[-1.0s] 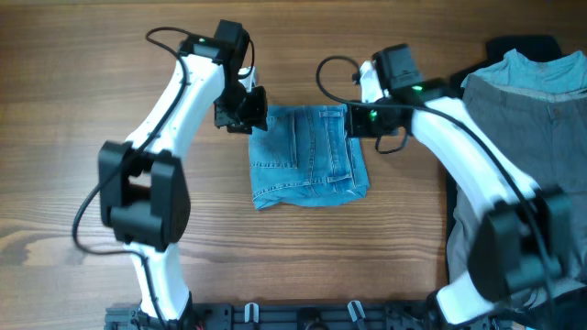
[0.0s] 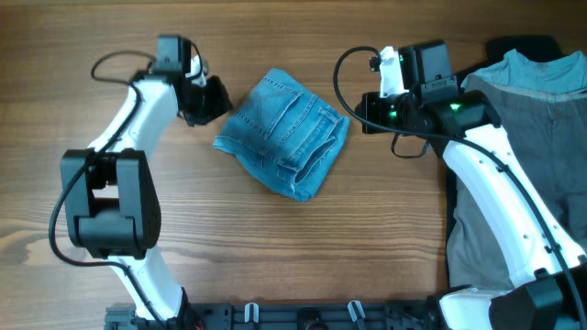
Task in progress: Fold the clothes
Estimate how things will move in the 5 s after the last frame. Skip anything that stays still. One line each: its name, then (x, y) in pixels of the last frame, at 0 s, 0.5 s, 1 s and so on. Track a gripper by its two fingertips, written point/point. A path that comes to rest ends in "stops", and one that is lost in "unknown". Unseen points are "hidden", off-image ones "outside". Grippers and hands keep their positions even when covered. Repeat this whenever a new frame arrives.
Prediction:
folded blue denim shorts: (284, 134) (284, 134) (286, 134) (289, 134) (279, 148) (139, 114) (107, 109) stops
robot's left gripper: (227, 108)/(234, 104) (222, 157)/(255, 137) (238, 170)/(274, 147) (257, 168)/(282, 143) (247, 164)/(250, 162) (96, 115)/(101, 107) (98, 146)/(120, 114) (55, 93)/(104, 68) (125, 117)/(185, 116) stops
robot's right gripper: (356, 110)/(360, 109) (327, 122)/(327, 122) (327, 125)/(327, 125) (327, 126)/(327, 126) (334, 145)/(334, 145) (342, 114)/(342, 114) (342, 114)/(343, 113) (363, 100)/(399, 88) (367, 122)/(418, 105) (376, 120)/(431, 97) (393, 171)/(447, 151)

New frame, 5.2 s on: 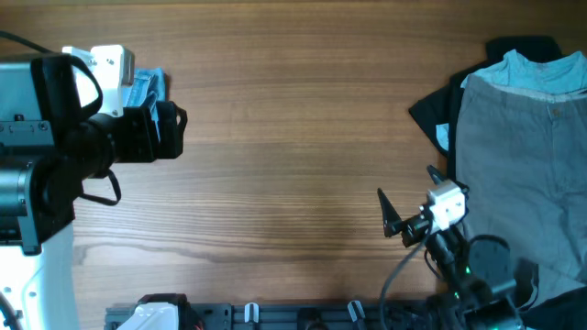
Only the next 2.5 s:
robot's left gripper: (123, 117)/(184, 116) (123, 117)/(184, 116) (123, 117)/(184, 116) (115, 107)/(179, 107) (126, 155)/(186, 159) (155, 181)/(204, 183)

